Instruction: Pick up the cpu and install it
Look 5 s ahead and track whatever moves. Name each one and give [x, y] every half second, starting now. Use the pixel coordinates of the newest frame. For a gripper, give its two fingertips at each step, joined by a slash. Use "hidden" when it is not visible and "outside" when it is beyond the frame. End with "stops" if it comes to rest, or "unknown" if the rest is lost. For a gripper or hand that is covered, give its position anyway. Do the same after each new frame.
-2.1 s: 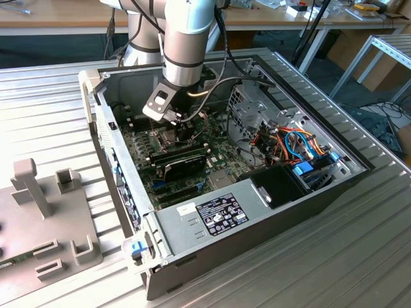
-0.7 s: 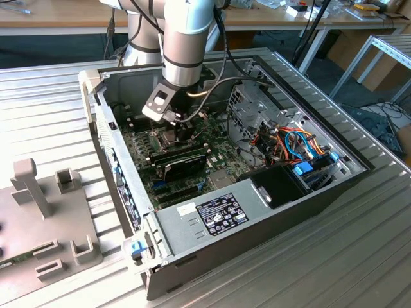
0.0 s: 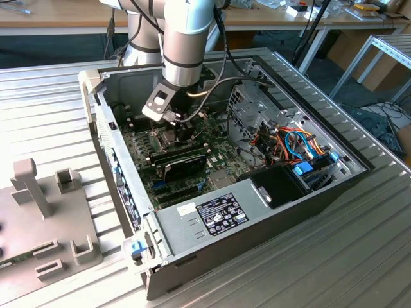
gripper: [178, 142]/[171, 129] [178, 142]/[171, 129] [179, 142]/[170, 128] [179, 141]/[170, 126] [180, 138]/[171, 123] [180, 137]/[171, 122] [179, 136]/[172, 124] [176, 132]/[174, 129] stops

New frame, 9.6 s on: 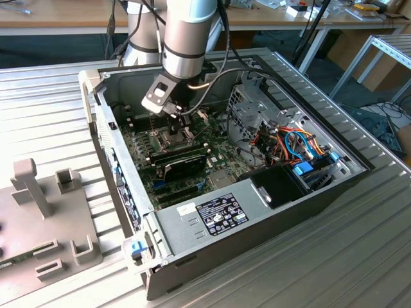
gripper: [174, 131]/[174, 131] [175, 126]/[174, 126] [176, 119]/[175, 118] [176, 113]/[176, 113] stops

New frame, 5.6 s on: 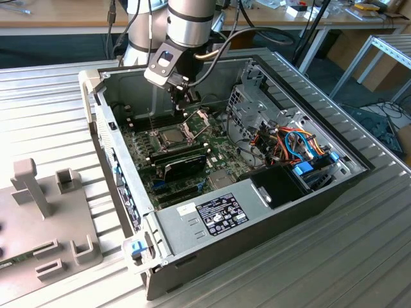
gripper: [178, 113]/[178, 112] [179, 112]/[178, 112] [179, 112]/[179, 112] [181, 112]/[180, 112] [183, 112]/[182, 111] [183, 111]/[183, 111] [186, 111]/[186, 111] stops

